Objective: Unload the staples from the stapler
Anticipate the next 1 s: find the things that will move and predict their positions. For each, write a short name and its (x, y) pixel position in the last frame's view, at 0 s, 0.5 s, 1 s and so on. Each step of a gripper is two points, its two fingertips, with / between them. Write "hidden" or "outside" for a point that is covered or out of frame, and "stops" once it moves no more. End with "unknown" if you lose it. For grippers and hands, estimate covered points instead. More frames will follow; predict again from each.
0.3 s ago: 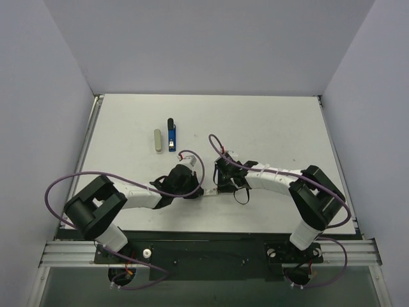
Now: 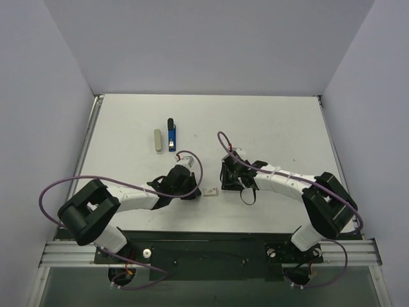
robot's left gripper: (198, 192)/(200, 192) (185, 178)/(202, 179) (176, 167)/(195, 168)
robot's right gripper: (223, 187)/(228, 188) (228, 173)/(249, 174) (237, 164)/(261, 164)

